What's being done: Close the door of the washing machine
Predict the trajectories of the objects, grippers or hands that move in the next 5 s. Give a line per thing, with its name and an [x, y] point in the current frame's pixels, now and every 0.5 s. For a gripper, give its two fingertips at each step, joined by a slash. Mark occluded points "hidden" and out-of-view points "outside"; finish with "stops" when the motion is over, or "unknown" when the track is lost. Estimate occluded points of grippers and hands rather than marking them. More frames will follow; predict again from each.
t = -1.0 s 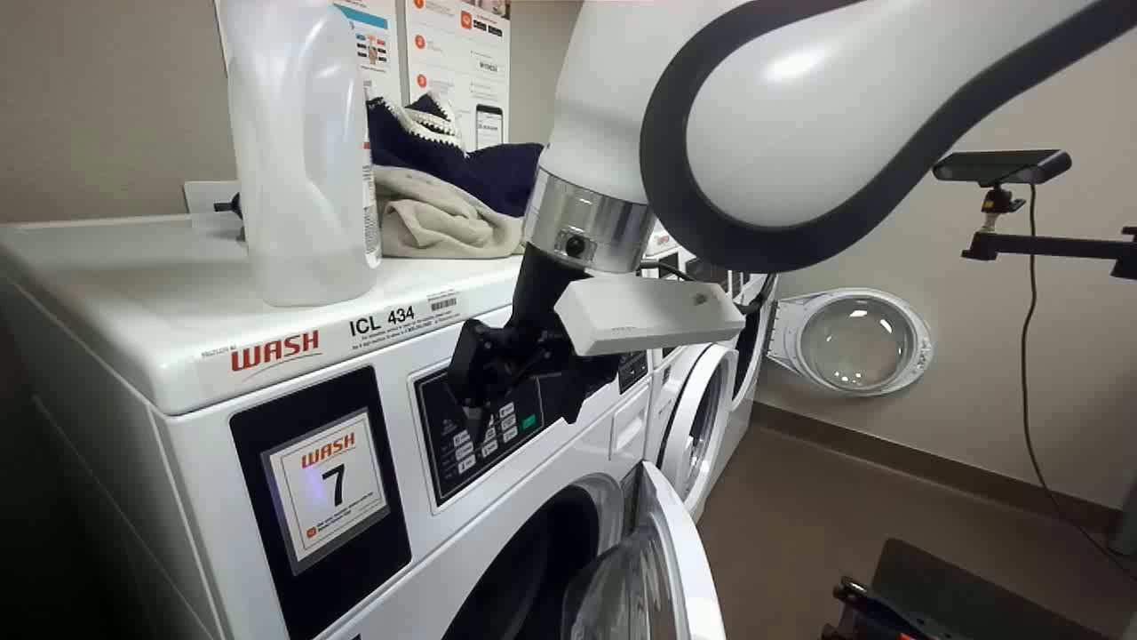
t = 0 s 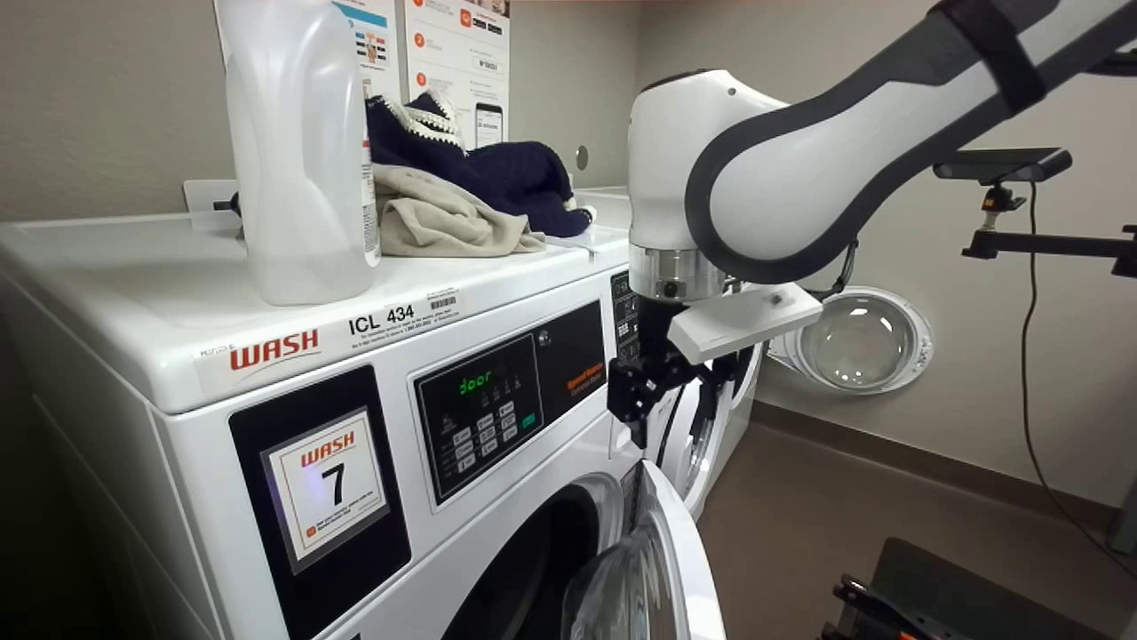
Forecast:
round washing machine door: [654, 608] [651, 608] [649, 608] [641, 609] [615, 612] [581, 609] [553, 603] stops
gripper: [699, 416]/[637, 442] [755, 450]/[708, 484] [769, 512]/[730, 552] [750, 551]/[710, 591] [704, 577]/[661, 616] [647, 588]/[603, 628] [592, 556]/[550, 598] [592, 563]/[547, 604] [603, 560]/[554, 598] [589, 504]/[531, 542] [584, 411]/[515, 444]

